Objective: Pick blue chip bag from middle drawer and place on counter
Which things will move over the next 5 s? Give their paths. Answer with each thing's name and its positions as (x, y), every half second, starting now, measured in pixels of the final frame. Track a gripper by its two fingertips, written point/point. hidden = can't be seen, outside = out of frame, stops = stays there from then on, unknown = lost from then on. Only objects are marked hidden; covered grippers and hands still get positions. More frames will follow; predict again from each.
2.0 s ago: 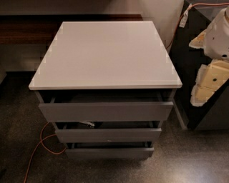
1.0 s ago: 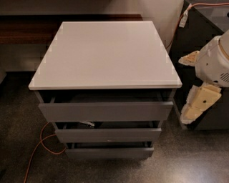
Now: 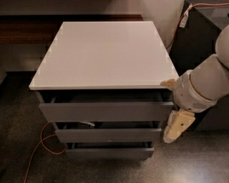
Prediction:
robot gripper: (161, 84)/(167, 141) (146, 96)/(155, 150) (132, 112)/(143, 161) (127, 118)/(139, 164) (126, 122)/(136, 164) (127, 123)/(136, 162) (126, 124)/(136, 160) (126, 123)/(135, 158) (127, 123)/(135, 156) (128, 122)/(133, 153) (128, 123)/(130, 149)

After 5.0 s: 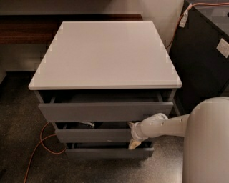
grey drawer: (108, 131) (108, 131) (108, 133) (108, 135) stops
blue chip bag: (94, 118) (94, 119) (94, 121) (93, 123) stops
robot gripper: (128, 123)/(130, 149) (128, 126)/(129, 140) (128, 131)/(128, 140) (128, 134)/(128, 142) (127, 135)/(127, 143) (127, 136)/(127, 144) (127, 136)/(127, 144) (126, 133)/(127, 148) (126, 123)/(130, 158) (125, 125)/(128, 155) (123, 135)/(124, 149)

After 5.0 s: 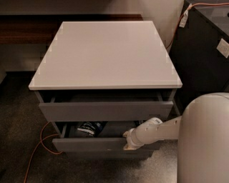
grey drawer: (108, 136) (108, 136) (108, 137) (108, 137) (108, 138) (108, 138) (108, 138) (108, 139) (108, 141) (108, 142) (108, 145)
blue chip bag: (93, 125) (93, 125) (93, 125) (93, 126) (93, 127) (93, 127) (93, 127) (93, 128) (93, 130) (93, 133) (93, 137)
black snack bar: (138, 120) (138, 121) (138, 121) (139, 122) (139, 123) (139, 123) (139, 123) (139, 124) (139, 126) (139, 128) (140, 132)
robot gripper: (123, 135)/(124, 149) (123, 135)/(123, 147) (123, 136)/(123, 148) (123, 137)/(123, 149) (122, 139)/(123, 150) (122, 138)/(123, 153) (121, 135)/(124, 162) (120, 137)/(121, 164) (120, 141)/(120, 163) (120, 147)/(120, 162) (119, 153)/(120, 165)

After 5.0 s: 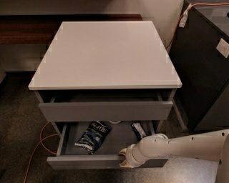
grey drawer: (108, 145) (108, 146) (108, 147) (108, 148) (108, 148) (108, 151) (108, 151) stops
blue chip bag: (93, 137) (93, 138) (93, 139) (93, 139) (93, 141) (92, 145) (92, 145) stops
white bowl: (115, 116) (115, 117) (115, 118) (115, 118) (115, 120) (115, 123) stops
black snack bar: (140, 132) (140, 133) (140, 133) (140, 134) (140, 135) (141, 139) (141, 139) stops
robot gripper: (119, 153)/(120, 165) (119, 154)/(120, 167) (119, 155)/(119, 169) (117, 157)/(118, 173) (114, 158)/(116, 177) (114, 163)/(115, 176) (114, 164)/(115, 177) (113, 164)/(115, 177) (113, 164)/(114, 178) (112, 165)/(114, 180) (112, 165)/(114, 181)

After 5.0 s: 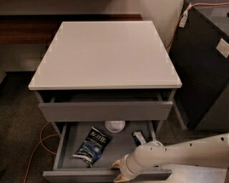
robot gripper: (112, 165)/(114, 181) (112, 159)/(119, 182) (111, 153)/(125, 182) (111, 144)/(125, 181) (110, 136)/(124, 176) (105, 132)/(121, 170) (99, 129)/(118, 163) (90, 131)/(115, 160) (84, 133)/(113, 155) (83, 134)/(111, 157) (81, 137)/(108, 158)

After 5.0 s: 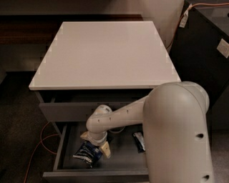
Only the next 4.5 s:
blue chip bag: (92, 147) (92, 147) (92, 147) (91, 148) (91, 148) (91, 147) (91, 146) (91, 144) (93, 142) (92, 144)
robot gripper: (81, 137)/(108, 158) (77, 138)/(104, 157) (74, 140)/(101, 158) (75, 145)/(98, 159) (76, 149)/(94, 160) (80, 153)/(91, 159) (83, 155)/(88, 158) (83, 154)/(87, 156) (84, 152)/(87, 154) (82, 153)/(86, 155)

